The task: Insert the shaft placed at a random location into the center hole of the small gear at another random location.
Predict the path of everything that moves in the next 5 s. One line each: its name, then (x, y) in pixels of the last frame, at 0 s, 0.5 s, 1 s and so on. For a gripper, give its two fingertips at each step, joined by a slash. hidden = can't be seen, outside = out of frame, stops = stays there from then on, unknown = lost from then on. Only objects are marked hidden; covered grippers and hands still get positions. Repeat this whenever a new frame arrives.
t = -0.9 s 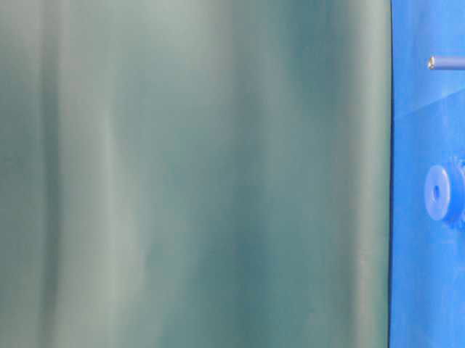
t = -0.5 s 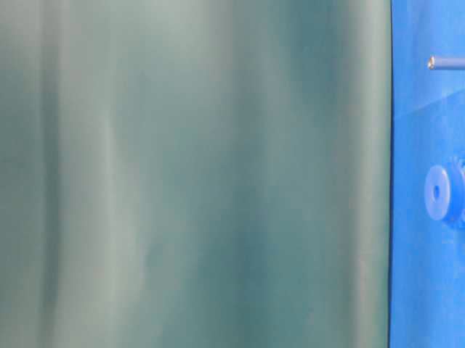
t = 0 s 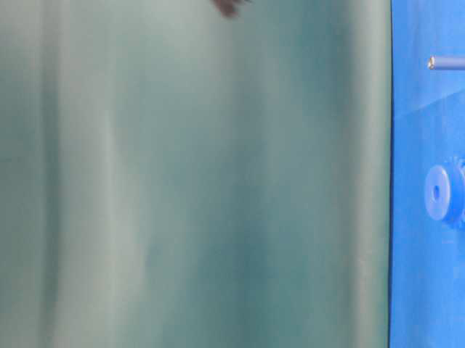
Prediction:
metal shaft: (456, 63) (456, 63) (456, 63) (442, 63) (419, 62) (395, 61) (393, 64) (387, 163) (398, 177) (409, 191) (393, 195)
black robot gripper: (233, 16)/(229, 15) (323, 41)/(308, 38) (413, 66)/(387, 62) (432, 76)/(408, 72) (401, 75)/(387, 71) (371, 74)/(366, 71) (368, 78)/(364, 75) (363, 177)/(359, 173) (374, 194)/(370, 189) (386, 210)/(381, 205) (371, 213)/(367, 208)

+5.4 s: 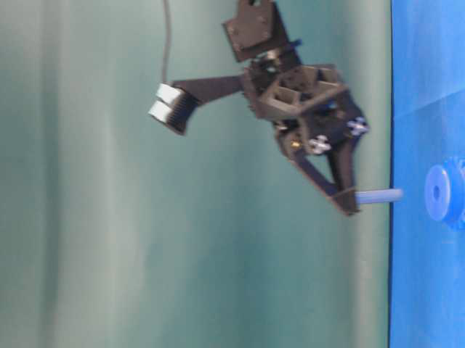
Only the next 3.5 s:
metal shaft: (375, 196) (402, 197) (364, 198) (387, 197) (425, 195) (448, 194) (451, 194) (454, 194)
black robot gripper: (352, 213)/(349, 208) (378, 216)/(373, 211) (339, 214)/(336, 209) (363, 214)/(359, 209) (402, 213)/(397, 208) (417, 212)/(410, 206) (400, 212)/(388, 204) (383, 212)/(367, 202)

